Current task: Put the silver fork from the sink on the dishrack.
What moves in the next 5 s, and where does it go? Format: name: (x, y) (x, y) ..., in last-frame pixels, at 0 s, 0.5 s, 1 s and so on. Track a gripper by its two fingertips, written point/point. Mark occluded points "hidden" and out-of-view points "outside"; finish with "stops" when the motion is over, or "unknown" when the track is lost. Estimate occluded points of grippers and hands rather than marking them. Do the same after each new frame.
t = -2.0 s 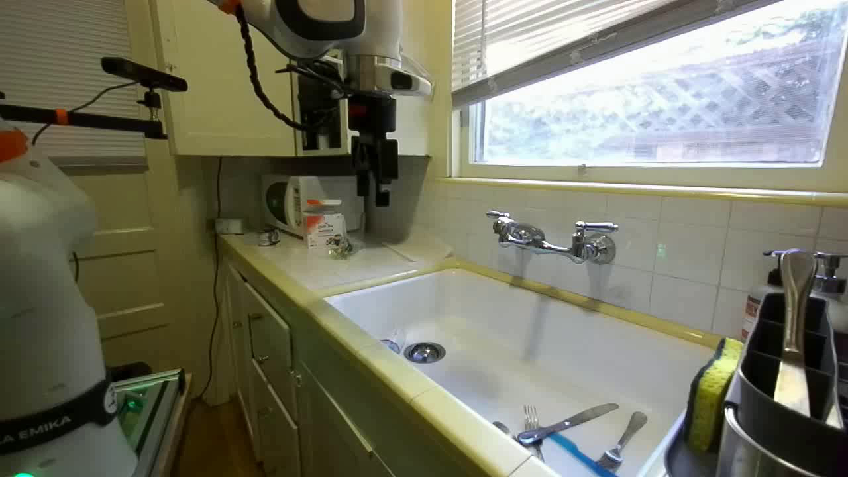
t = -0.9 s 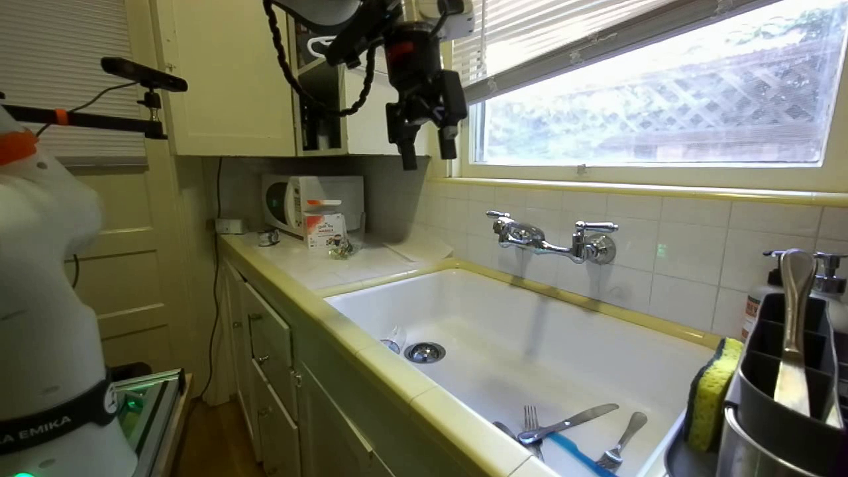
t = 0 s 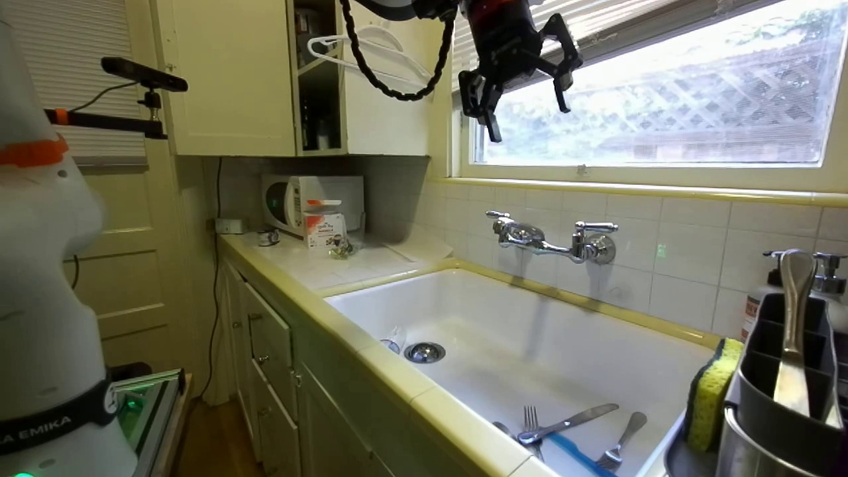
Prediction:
gripper: (566, 111)/(501, 140) (590, 205)/(528, 216) (580, 307)/(528, 302) (581, 321)/(530, 315) (603, 363)/(563, 377) (594, 420)/(559, 442) (603, 409)/(577, 434) (603, 416)/(583, 442) (588, 429)/(568, 452) (594, 442)/(576, 461) (592, 447)/(586, 452)

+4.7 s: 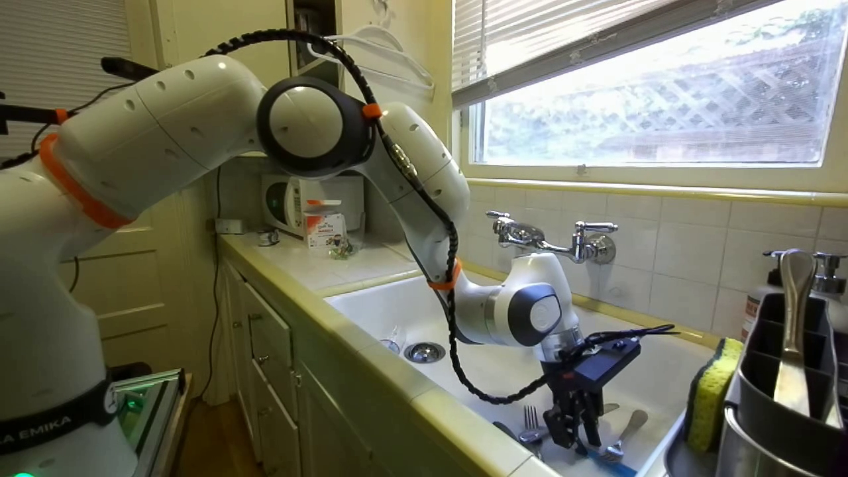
blue plastic knife: (596, 454) (594, 445) (589, 442) (582, 446) stops
gripper: (594, 444)/(582, 457) (591, 446)/(585, 452) (581, 420)/(575, 426) (570, 411)/(563, 419) (554, 405)/(546, 411) (571, 389)/(551, 397) (589, 384)/(553, 398) (603, 403)/(561, 412) (613, 406)/(563, 403) (634, 411)/(578, 402) (621, 408)/(569, 391)

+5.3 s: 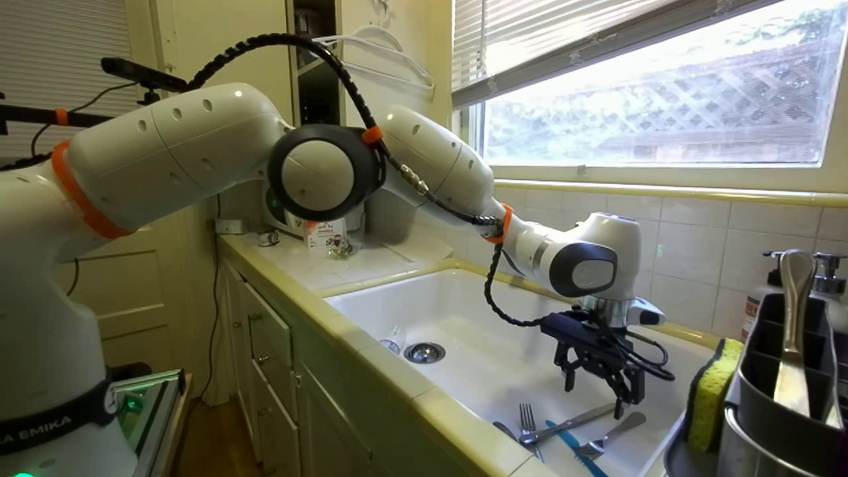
silver fork: (612, 435) (612, 435) (612, 435) (613, 434) (612, 426) (608, 408) (592, 407) (592, 404) (595, 386) (573, 347) (541, 326)
silver table knife: (570, 423) (570, 423) (570, 423) (570, 423) (570, 423) (570, 423) (558, 416) (547, 414) stops
gripper: (617, 416)/(571, 392) (629, 431)/(592, 407) (622, 440)/(594, 422) (612, 442)/(598, 433) (613, 434)/(608, 431) (609, 410)/(604, 408) (593, 413)/(590, 410) (590, 408)/(587, 405) (602, 398)/(600, 395) (574, 353)/(573, 350) (523, 341)/(523, 338)

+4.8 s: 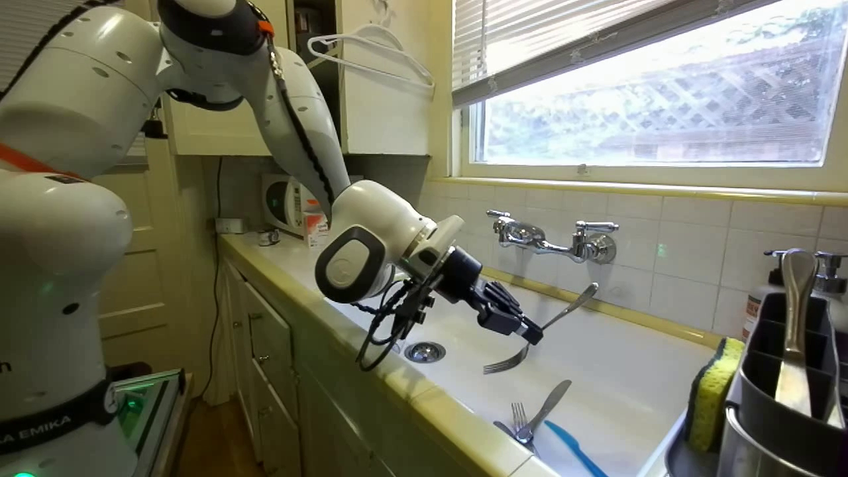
silver fork: (542, 329) (544, 320) (621, 266) (642, 212) (660, 187) (679, 179) (722, 179) (765, 202) (785, 199) (786, 201) (783, 219)
gripper: (538, 340)/(537, 338) (538, 332)/(538, 329) (612, 288)/(613, 284) (641, 215)/(644, 213) (673, 236)/(676, 234) (685, 194)/(689, 194) (734, 169)/(733, 170) (771, 212)/(768, 213) (799, 214)/(795, 215) (802, 198)/(798, 200) (827, 217)/(823, 219)

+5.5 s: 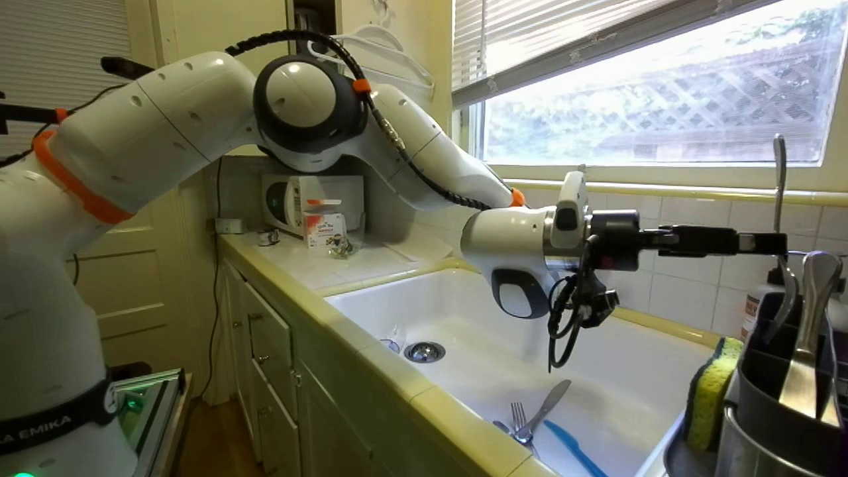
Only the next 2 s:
gripper: (784, 242)/(781, 242) (766, 279)/(762, 278) (713, 235)/(714, 231) (638, 211)/(643, 222) (623, 155)/(624, 184)

